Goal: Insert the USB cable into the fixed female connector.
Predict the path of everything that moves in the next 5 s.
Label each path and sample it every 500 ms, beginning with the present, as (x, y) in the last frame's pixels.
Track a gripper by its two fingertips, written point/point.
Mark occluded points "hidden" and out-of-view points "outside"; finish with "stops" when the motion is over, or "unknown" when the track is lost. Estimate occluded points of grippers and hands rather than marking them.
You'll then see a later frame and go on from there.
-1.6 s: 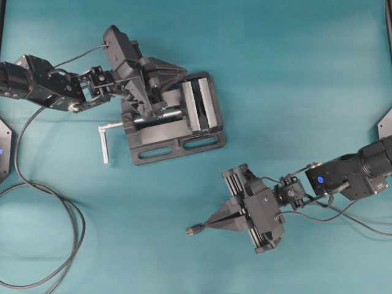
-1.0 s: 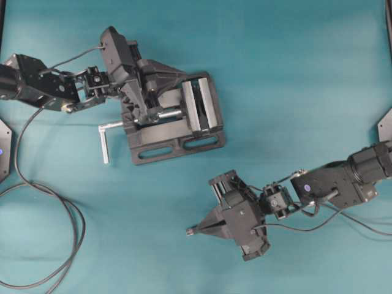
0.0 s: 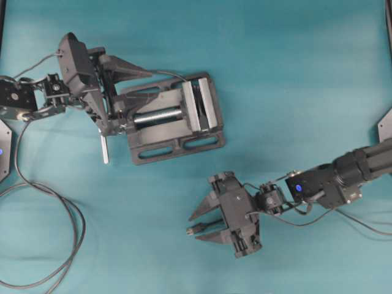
black USB cable plug: (195, 229) (195, 227) (195, 227) (195, 230) (194, 222) (192, 215) (193, 202) (198, 181) (202, 161) (207, 158) (210, 157)
left gripper: (153, 74)/(159, 94) (133, 77)/(139, 98) (116, 79)/(121, 101) (109, 81)/(114, 103) (101, 84)/(106, 106) (94, 86)/(98, 109) (86, 90)/(90, 113) (78, 94)/(81, 117) (69, 98)/(72, 122) (67, 102)/(70, 125) (66, 107)/(68, 129)
right gripper: (189, 220)/(195, 238) (190, 221)/(194, 234) (191, 222)/(194, 231) (193, 225)/(195, 233) (192, 218)/(194, 226) (191, 210)/(192, 218) (192, 198)/(192, 205) (198, 177)/(195, 184) (204, 157)/(199, 163) (210, 155)/(203, 160) (213, 154)/(206, 158)

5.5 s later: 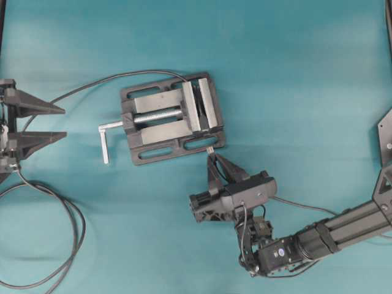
black USB cable plug: (212, 156) (210, 151) (209, 146) (209, 143) (208, 140) (207, 138) (207, 137) (207, 135) (206, 133) stops
right gripper: (216, 154)/(208, 156) (214, 149)/(206, 151) (212, 144)/(204, 147) (213, 142)/(205, 144) (212, 139)/(204, 141) (211, 137)/(203, 140) (211, 136)/(203, 139) (211, 135)/(203, 137) (211, 133)/(203, 136) stops

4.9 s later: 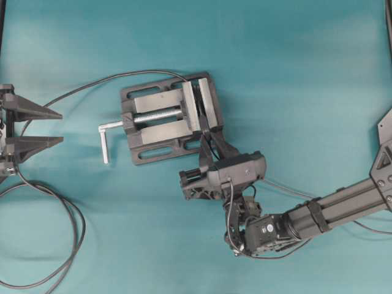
right gripper: (210, 131)/(202, 134) (209, 129)/(201, 131) (208, 127)/(200, 129) (208, 127)/(200, 129) (208, 127)/(200, 129) (210, 127)/(199, 130) (211, 128)/(197, 131) (214, 133)/(198, 137) (218, 139)/(201, 144) (221, 143)/(204, 149) (235, 144)/(217, 153)

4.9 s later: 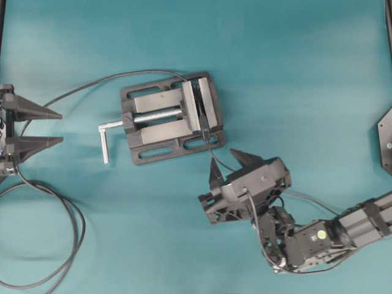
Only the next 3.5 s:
right gripper: (230, 149)/(213, 156) (251, 132)/(228, 146) (270, 125)/(252, 143) (298, 121)/(288, 145) (319, 134)/(323, 164) (322, 148)/(330, 177) (324, 154)/(332, 183) (324, 159)/(334, 187)

